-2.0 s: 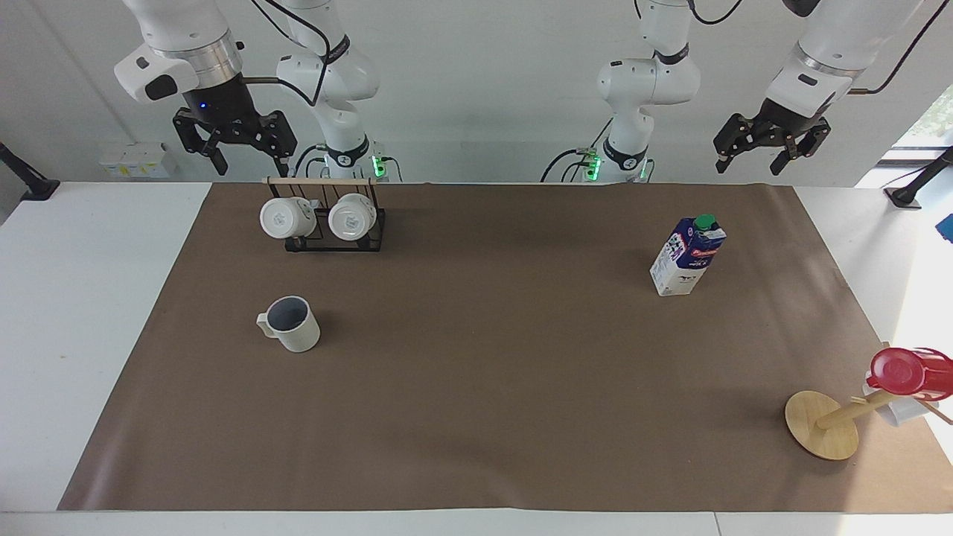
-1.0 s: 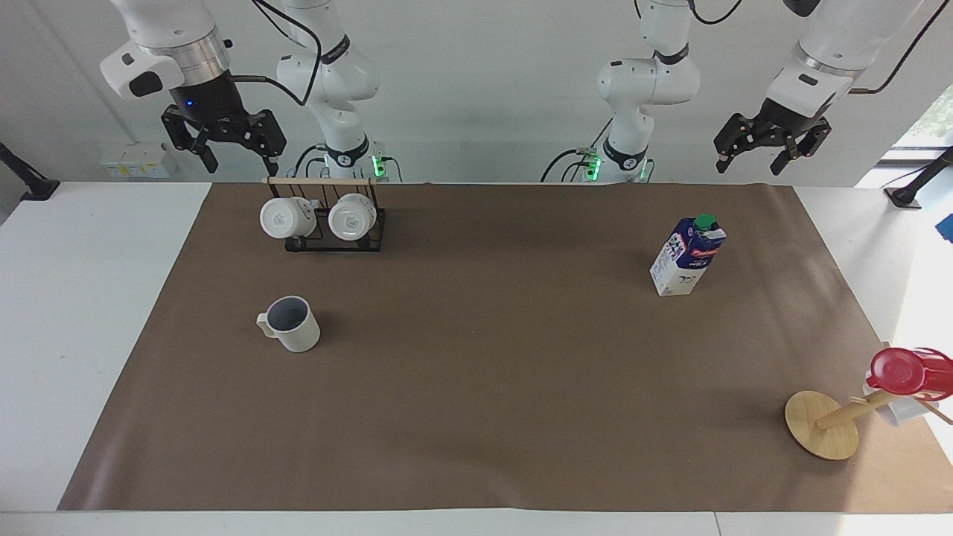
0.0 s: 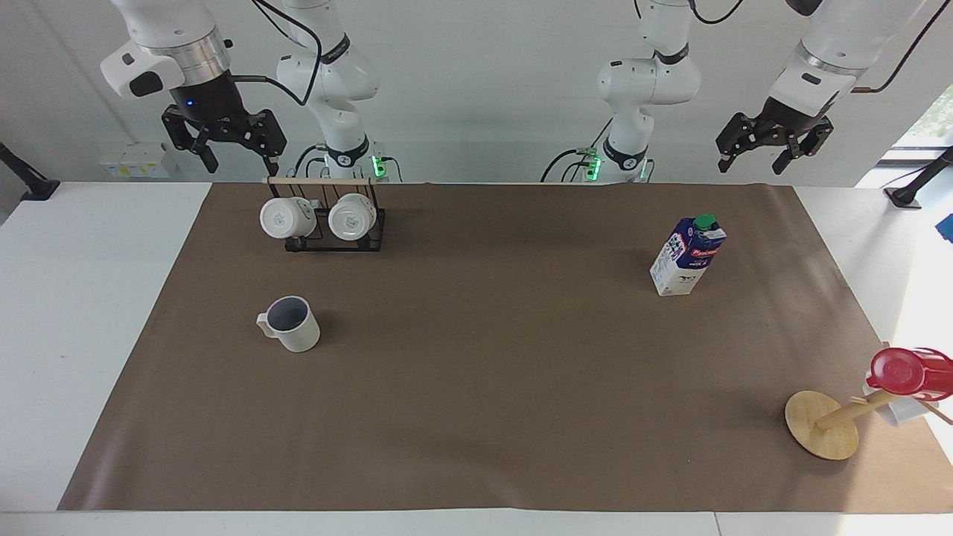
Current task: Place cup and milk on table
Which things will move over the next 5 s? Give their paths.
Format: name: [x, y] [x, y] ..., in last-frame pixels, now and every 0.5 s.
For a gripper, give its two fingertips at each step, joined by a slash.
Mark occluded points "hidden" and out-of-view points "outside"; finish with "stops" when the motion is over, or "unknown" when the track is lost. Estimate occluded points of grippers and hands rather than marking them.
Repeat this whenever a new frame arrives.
robot's left gripper: [726, 168]/[776, 170] [723, 165]/[772, 166] [719, 165]/[768, 166] [712, 171]/[760, 173] [705, 182]/[751, 184] [701, 199]/[747, 200] [693, 213]/[737, 214] [691, 219]/[735, 221] [686, 226]/[729, 227] [682, 229]/[724, 230] [683, 234]/[726, 236]
robot's right gripper: [215, 169]/[271, 173] [215, 169]/[271, 173] [215, 169]/[271, 173] [215, 169]/[271, 173] [215, 169]/[271, 173] [211, 173]/[269, 177] [214, 183]/[270, 187] [229, 239]/[283, 242] [245, 280]/[294, 283] [248, 292]/[297, 294] [254, 305]/[302, 307]

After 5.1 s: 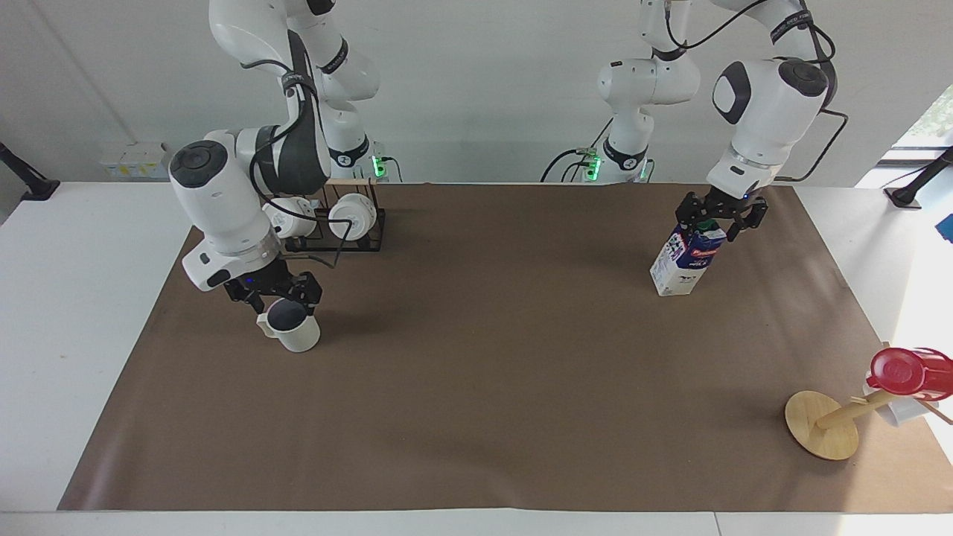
white mug with dark interior: [290, 323] [290, 323] [290, 323] [290, 323] [299, 324] [315, 324] [371, 311] [426, 296] [470, 283] [490, 278] [499, 278]
blue and white milk carton: [686, 256] [686, 256] [687, 256] [689, 256] [694, 256] [700, 255] [694, 249] [689, 247] [680, 247] [659, 245] [648, 243]
robot's left gripper: [686, 236]/[729, 239] [686, 238]/[729, 241] [687, 240]/[722, 242] [690, 240]/[715, 242] [697, 238]/[721, 239] [705, 231]/[730, 233] [691, 226]/[717, 227] [690, 227]/[716, 228] [666, 225]/[692, 225] [660, 223]/[685, 223] [654, 223]/[679, 222]
robot's right gripper: [262, 310]/[309, 312] [289, 316]/[333, 318] [286, 317]/[327, 319] [302, 321]/[317, 322] [309, 326]/[311, 326] [361, 315]/[362, 315] [426, 297]/[428, 297] [480, 283]/[482, 283] [503, 278]/[505, 278] [512, 276]/[516, 276] [498, 274]/[531, 276]

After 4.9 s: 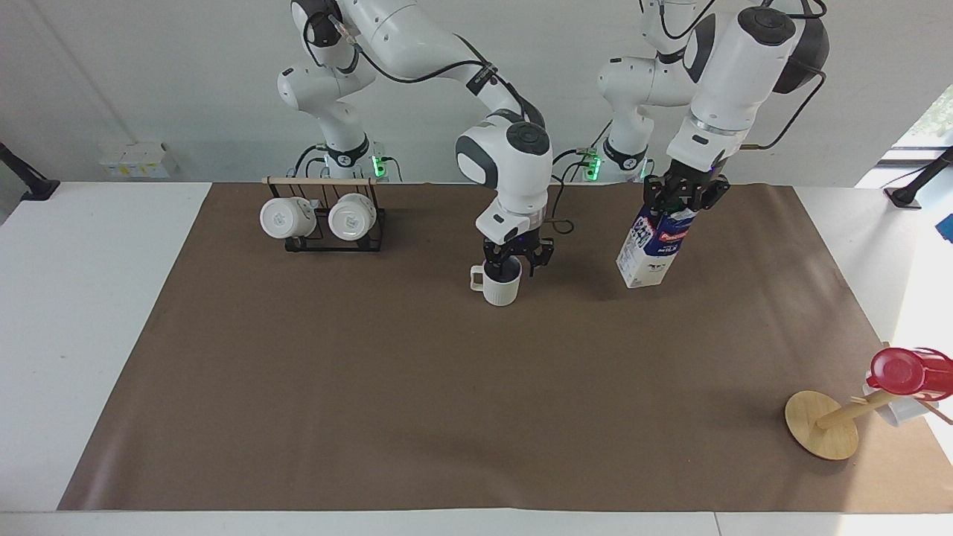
blue and white milk carton: [654, 244] [623, 242] [595, 243] [581, 250] [565, 258] [558, 260] stops
robot's left gripper: [657, 223]/[682, 223] [621, 218]/[646, 217] [584, 223]/[609, 222] [566, 234]/[590, 234] [554, 241]/[577, 241] [550, 243]/[573, 242] [544, 241]/[580, 240] [564, 212]/[609, 208] [673, 191]/[723, 190] [721, 180]/[772, 180] [714, 176]/[765, 178]
robot's right gripper: [501, 275]/[527, 276] [468, 274]/[512, 280] [348, 245]/[397, 255] [275, 202]/[327, 212] [241, 180]/[294, 189] stops

